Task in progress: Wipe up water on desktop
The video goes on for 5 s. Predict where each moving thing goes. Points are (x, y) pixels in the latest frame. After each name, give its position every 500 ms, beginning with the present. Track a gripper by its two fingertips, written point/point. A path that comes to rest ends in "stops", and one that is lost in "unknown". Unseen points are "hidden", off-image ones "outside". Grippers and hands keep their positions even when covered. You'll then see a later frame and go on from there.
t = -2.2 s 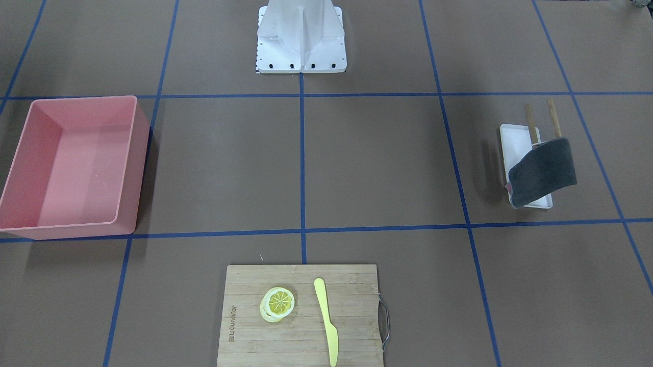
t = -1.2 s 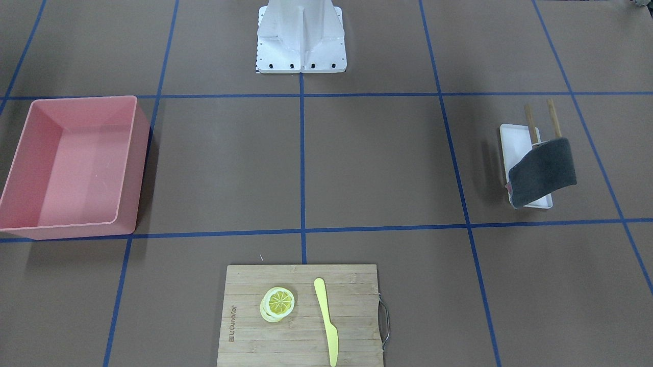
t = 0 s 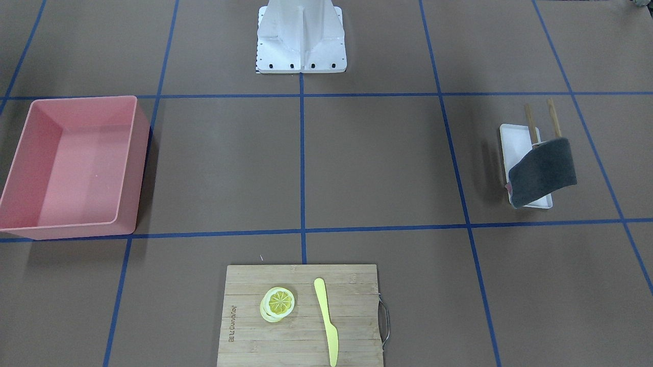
robot's left gripper: outside outside outside/(644, 132) (626, 152)/(599, 146) (601, 161)/(575, 154) (589, 155)/(567, 146) (583, 154)/(566, 146) (577, 153)/(563, 147) (571, 152)/(559, 147) (564, 150)/(563, 150) (563, 147)/(562, 147)

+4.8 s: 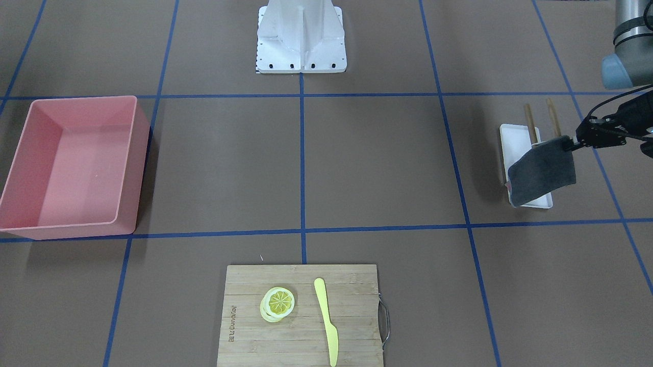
dark grey cloth: (542, 170) (543, 167) (527, 169) (508, 172) (484, 176) (423, 177) (371, 171) (330, 155) (290, 139) (285, 128) (280, 118)
robot's left gripper: (563, 149)/(563, 149) (557, 141)/(557, 141) (549, 137)/(549, 137) (537, 140)/(536, 140) (499, 149)/(499, 149) (435, 152)/(434, 152) (363, 152)/(362, 153) (316, 137)/(315, 137) (286, 113)/(285, 113) (274, 90)/(273, 90) (274, 83)/(273, 83)
robot's right gripper: outside outside outside outside (20, 108)/outside (143, 103)/(98, 132) (236, 89)/(200, 119) (269, 82)/(237, 111) (280, 77)/(249, 107) (280, 80)/(249, 109) (279, 85)/(253, 109)

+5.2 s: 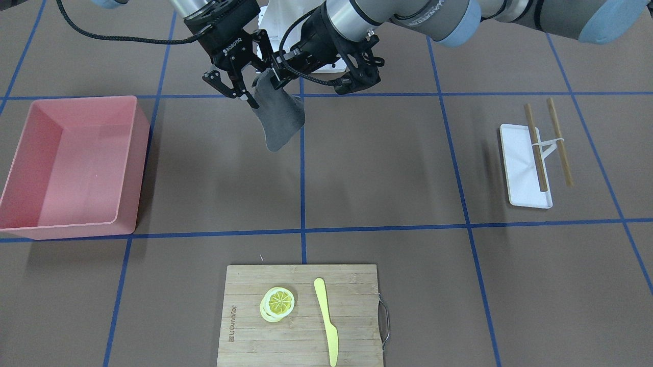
dark grey cloth: (278, 113) (275, 115) (260, 124) (238, 138) (216, 153) (195, 176) (183, 190) (204, 167) (223, 145) (238, 128) (242, 141)
robot's left gripper: (275, 85)/(274, 85) (274, 85)/(274, 85) (278, 92)/(273, 93) (326, 101)/(296, 107) (388, 128)/(359, 134) (441, 144)/(411, 150) (451, 148)/(421, 156) (459, 152)/(429, 159) (470, 155)/(440, 162) stops
robot's right gripper: (277, 90)/(257, 108) (273, 96)/(264, 104) (268, 100)/(266, 101) (250, 112)/(248, 113) (209, 142)/(207, 143) (189, 174)/(188, 175) (186, 182)/(185, 183) (211, 159)/(210, 160) (238, 127)/(237, 128) (250, 99)/(249, 101) (241, 135)/(240, 136)

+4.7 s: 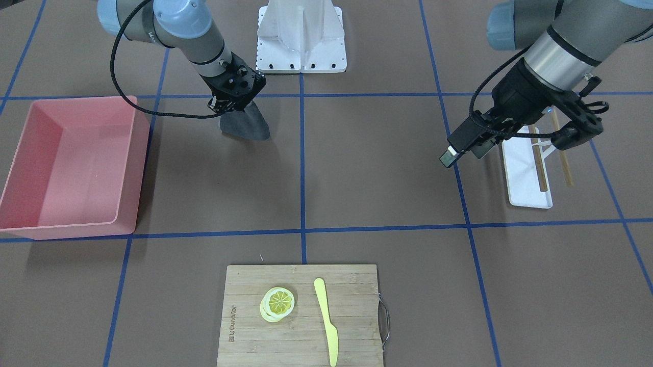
dark grey cloth: (244, 121) (241, 154) (230, 175) (217, 196) (213, 196) (221, 168) (228, 140) (220, 152) (203, 184) (183, 211) (147, 216)
robot's left gripper: (474, 156)/(444, 164) (473, 157)/(443, 164) (471, 157)/(442, 165) (473, 159)/(444, 167) (479, 161)/(449, 169) (508, 171)/(473, 173) (547, 179)/(511, 182) (558, 186)/(522, 191) (560, 188)/(525, 193) (566, 190)/(532, 198) (569, 191)/(535, 199)
robot's right gripper: (247, 108)/(246, 109) (235, 151)/(233, 152) (205, 196)/(203, 197) (191, 212)/(189, 213) (208, 191)/(207, 192) (228, 150)/(226, 151) (229, 120)/(227, 121) (215, 147)/(214, 148) (196, 188)/(194, 188) (176, 210)/(174, 211) (169, 208)/(167, 209)

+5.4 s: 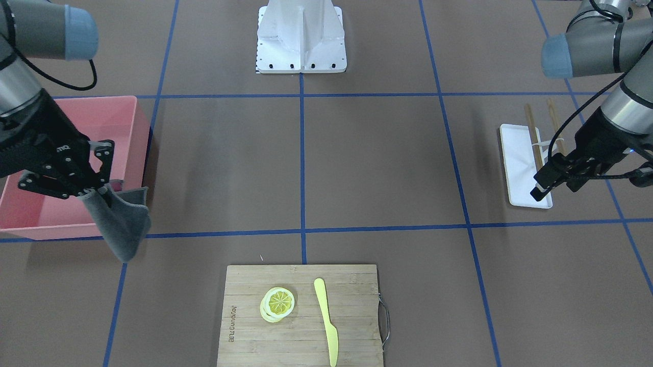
dark grey cloth: (119, 219) (85, 189) (54, 160) (73, 144) (95, 162) stops
robot's left gripper: (568, 190)/(534, 198) (568, 189)/(534, 197) (568, 189)/(535, 197) (568, 190)/(534, 198) (571, 188)/(538, 196) (615, 176)/(581, 183) outside outside outside outside outside
robot's right gripper: (110, 206)/(107, 207) (15, 177)/(13, 178) (45, 150)/(43, 150) (57, 130)/(53, 131) (52, 131)/(16, 138) (11, 146)/outside outside outside outside outside outside

